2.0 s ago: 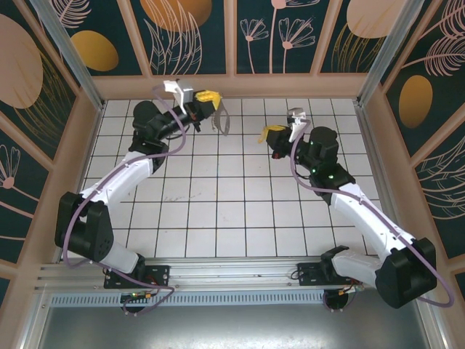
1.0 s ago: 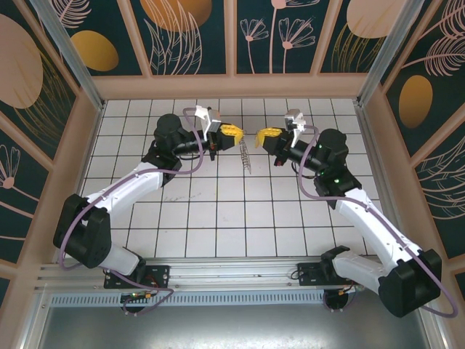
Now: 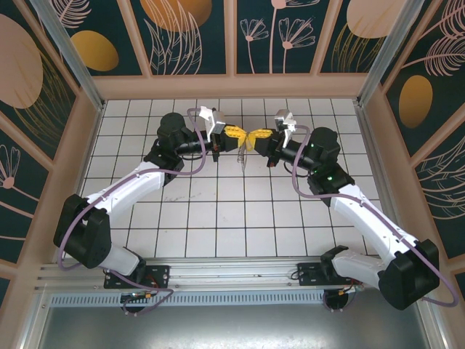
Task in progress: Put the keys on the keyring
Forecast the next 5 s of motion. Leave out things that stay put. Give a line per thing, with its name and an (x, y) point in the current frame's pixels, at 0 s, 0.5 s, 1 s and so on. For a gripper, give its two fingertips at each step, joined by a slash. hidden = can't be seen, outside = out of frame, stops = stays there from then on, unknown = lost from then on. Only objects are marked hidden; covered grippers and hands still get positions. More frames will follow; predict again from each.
metal keyring holder: (243, 152) (243, 153) (246, 153) (248, 153) (249, 148) (253, 141) (253, 136) (252, 134) (253, 134) (251, 134) (246, 133)
key with yellow tag: (248, 142) (251, 141) (251, 141) (251, 141) (254, 137) (257, 131) (256, 126) stops
robot's left gripper: (245, 135)/(245, 135) (246, 136)/(246, 136) (245, 134)/(245, 135) (246, 131)/(246, 132) (248, 127)/(248, 127) (253, 121)/(253, 122) (251, 116)/(251, 116) stops
robot's right gripper: (250, 135)/(250, 135) (252, 132)/(252, 132) (252, 134)/(252, 134) (261, 141)/(265, 136) (273, 134)/(279, 127) (279, 115)/(284, 108) (268, 109)/(271, 105) (257, 114)/(259, 109) (256, 113)/(258, 111) stops

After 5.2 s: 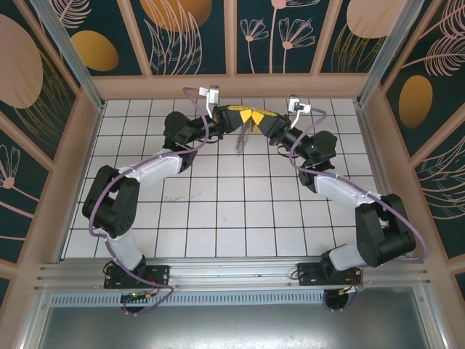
metal keyring holder: (244, 133) (242, 130) (251, 120) (245, 121) (240, 121) (241, 119) (243, 118) (241, 118) (240, 119) stops
key with yellow tag: (255, 124) (257, 120) (262, 113) (259, 112) (255, 111) (252, 110) (251, 110) (250, 110) (249, 110) (246, 109) (244, 109)
robot's left gripper: (250, 111)/(250, 111) (242, 102)/(243, 105) (235, 78)/(238, 84) (237, 86)/(240, 90) (240, 93)/(241, 96) (240, 96)/(241, 99) (242, 97)/(242, 100) (243, 99)/(243, 99) (243, 103)/(243, 103) (239, 101)/(239, 101) (240, 100)/(240, 100)
robot's right gripper: (255, 112)/(255, 112) (259, 107)/(259, 107) (258, 100)/(258, 100) (254, 104)/(254, 104) (250, 103)/(250, 103) (249, 100)/(249, 100) (247, 98)/(247, 98) (246, 99)/(246, 99) (260, 106)/(262, 104) (253, 110)/(257, 108) (244, 108)/(249, 105)

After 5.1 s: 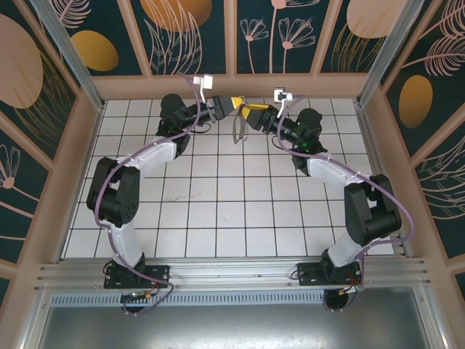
metal keyring holder: (240, 123) (233, 117) (236, 116) (237, 116) (237, 116) (237, 116) (238, 116) (239, 113) (245, 111) (249, 114) (239, 119)
key with yellow tag: (243, 109) (243, 108) (242, 108) (242, 107) (243, 107) (242, 107) (242, 106) (247, 104) (253, 102) (252, 106) (251, 107)
robot's left gripper: (240, 100)/(240, 100) (238, 97)/(238, 97) (238, 96)/(238, 96) (237, 94)/(237, 94) (236, 95)/(236, 95) (236, 95)/(236, 95) (236, 95)/(236, 95) (235, 94)/(236, 94) (226, 70)/(230, 71) (236, 90)/(239, 90) (239, 93)/(241, 94)
robot's right gripper: (244, 109)/(249, 106) (243, 111)/(243, 111) (237, 116)/(239, 115) (253, 105)/(257, 104) (247, 89)/(249, 90) (240, 92)/(242, 93) (240, 92)/(240, 93) (241, 91)/(241, 91) (255, 90)/(255, 90) (251, 94)/(251, 94) (248, 94)/(248, 94)

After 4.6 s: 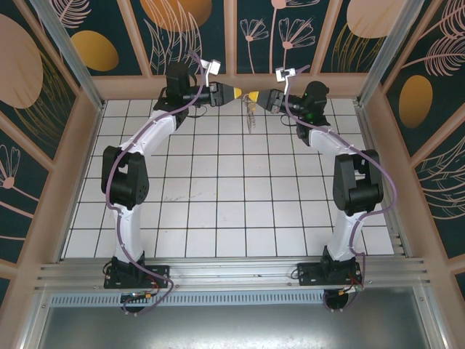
metal keyring holder: (250, 114) (238, 119) (242, 119) (246, 119) (246, 118) (245, 117) (244, 116) (244, 114) (242, 113) (245, 114) (235, 111)
robot's left gripper: (237, 91)/(239, 91) (241, 94)/(242, 95) (244, 94)/(245, 95) (244, 97)/(244, 97) (244, 98)/(244, 98) (244, 95)/(244, 95) stops
robot's right gripper: (250, 94)/(250, 94) (248, 95)/(248, 95) (248, 95)/(248, 95) (248, 95)/(248, 95) (248, 94)/(248, 94) (262, 101)/(264, 100) (252, 108)/(258, 105) (248, 103)/(253, 101) (249, 105)/(249, 105) (250, 108)/(250, 108) (240, 109)/(240, 109)

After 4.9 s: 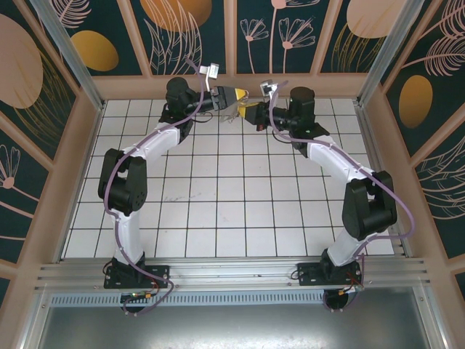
metal keyring holder: (233, 110) (242, 116) (239, 113) (238, 112) (238, 111) (242, 110) (247, 109) (251, 109) (249, 113) (247, 116) (246, 119)
key with yellow tag: (243, 104) (246, 105) (243, 103) (242, 102) (241, 101) (246, 100) (253, 99) (257, 99) (254, 104) (250, 108) (248, 112)
robot's left gripper: (243, 92)/(243, 92) (242, 91)/(242, 91) (240, 91)/(240, 91) (237, 89)/(237, 89) (237, 88)/(237, 88) (237, 88)/(237, 88) (237, 87)/(237, 87) (226, 81)/(229, 81) (234, 90)/(236, 91) (240, 96)/(241, 96) (242, 99)/(243, 99)
robot's right gripper: (240, 109)/(240, 109) (240, 120)/(244, 118) (259, 108)/(263, 107) (254, 87)/(256, 88) (244, 86)/(245, 88) (242, 87)/(243, 88) (242, 88)/(242, 88) (259, 88)/(259, 88) (253, 98)/(253, 98) (247, 99)/(247, 99) (246, 100)/(246, 100)

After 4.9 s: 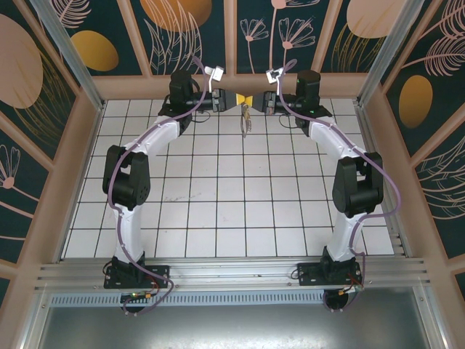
metal keyring holder: (246, 119) (246, 120) (246, 120) (241, 117) (241, 115) (241, 115) (239, 115) (235, 112) (230, 108) (236, 112) (240, 114)
key with yellow tag: (248, 112) (248, 112) (248, 112) (246, 108) (246, 107) (246, 106) (244, 105) (241, 105) (238, 105) (244, 105) (246, 104)
robot's right gripper: (246, 100)/(246, 100) (246, 100)/(246, 100) (251, 101)/(253, 101) (257, 117)/(264, 117) (247, 116)/(255, 114) (246, 106)/(251, 105) (246, 109)/(246, 109) (239, 110)/(239, 110) (234, 108)/(235, 108) (260, 108)/(266, 108) (258, 88)/(260, 91)

